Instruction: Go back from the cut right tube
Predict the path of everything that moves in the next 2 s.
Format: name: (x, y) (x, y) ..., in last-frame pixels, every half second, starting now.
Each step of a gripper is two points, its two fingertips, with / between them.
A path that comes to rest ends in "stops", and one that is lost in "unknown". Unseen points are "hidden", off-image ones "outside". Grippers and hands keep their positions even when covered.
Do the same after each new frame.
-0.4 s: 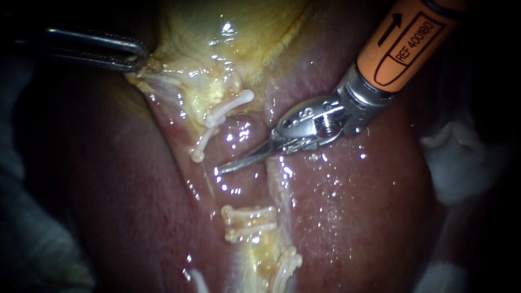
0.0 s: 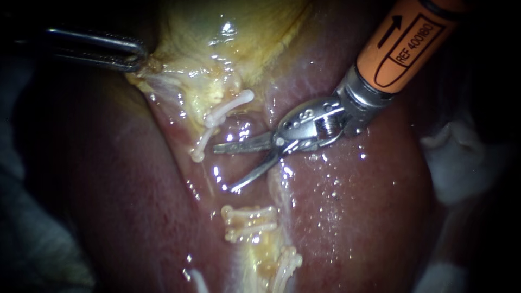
yellow-green gallbladder: (221, 52) (221, 52) (224, 54) (231, 57) (234, 59)
left gripper: (151, 57)/(145, 70) (151, 57)/(145, 70) (158, 61)/(150, 74) (172, 68)/(164, 80) (181, 72)/(173, 84)
right gripper: (213, 149)/(230, 191) (229, 151)/(243, 196) (291, 148)/(297, 199) (306, 139)/(310, 190) (315, 133)/(317, 184)

